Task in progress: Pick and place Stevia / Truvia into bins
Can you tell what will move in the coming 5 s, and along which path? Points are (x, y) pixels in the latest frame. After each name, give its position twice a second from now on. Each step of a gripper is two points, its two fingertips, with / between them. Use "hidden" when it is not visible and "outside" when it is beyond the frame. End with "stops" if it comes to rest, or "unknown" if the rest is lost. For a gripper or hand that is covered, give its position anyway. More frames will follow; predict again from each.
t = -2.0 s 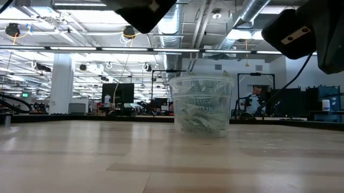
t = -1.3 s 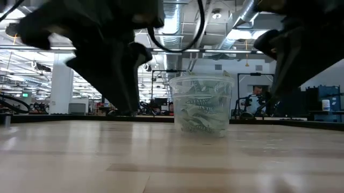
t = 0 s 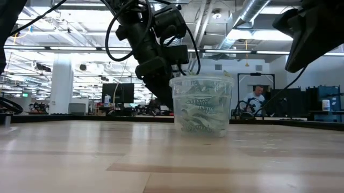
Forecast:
clear plastic tub of sweetener packets: (202, 106) (202, 106) (202, 106) (205, 106) (209, 107) stops
robot's left gripper: (175, 110)/(174, 110) (181, 106)/(180, 107) (181, 106)/(180, 107) (182, 106)/(181, 107) (190, 119)/(189, 120) (186, 128)/(185, 130) (185, 129)/(185, 129) (183, 127)/(183, 127) (182, 125)/(182, 125) (182, 124)/(182, 124) (181, 104)/(181, 104)

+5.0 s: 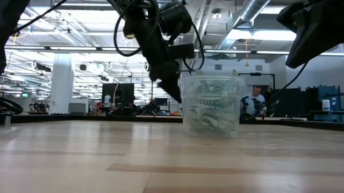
green stevia packet: hidden (193, 66) (199, 45) (201, 43) (197, 55) (187, 79) stops
robot's left gripper: (181, 104)/(181, 104) (186, 72)/(186, 72) (185, 44)/(185, 44) (188, 55)/(188, 55) (189, 55)/(188, 55) (190, 56)/(187, 55) (160, 60)/(156, 57) (180, 64)/(177, 62) (178, 65)/(175, 63) (178, 38)/(176, 35) (185, 40)/(184, 38)
robot's right gripper: (290, 67)/(290, 67) (291, 68)/(291, 68) (290, 66)/(290, 66) (289, 66)/(289, 66) (289, 66)/(289, 66) (289, 66)/(289, 66) (289, 66)/(289, 66) (288, 65)/(288, 65) (288, 65)/(288, 65) (311, 29)/(311, 29) (307, 24)/(307, 24)

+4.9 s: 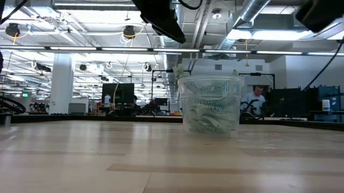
robot's left gripper: (185, 41)/(183, 39) (193, 22)/(193, 18) (178, 4)/outside outside outside outside (76, 2)/outside (83, 19)/(81, 16) (92, 36)/(90, 34) (94, 46)/(92, 44) (94, 53)/(93, 51)
robot's right gripper: (307, 20)/(307, 20) (304, 17)/(304, 17) (291, 9)/(291, 9) (295, 0)/(295, 0) (306, 2)/(306, 2) outside outside (323, 6)/(323, 6) outside (343, 7)/(343, 7) (343, 7)/(343, 7)

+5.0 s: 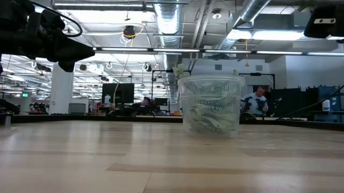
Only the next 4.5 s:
robot's right gripper: (343, 7)/(343, 7) (286, 37)/(286, 37) (271, 45)/(271, 45) (275, 49)/(275, 49) stops

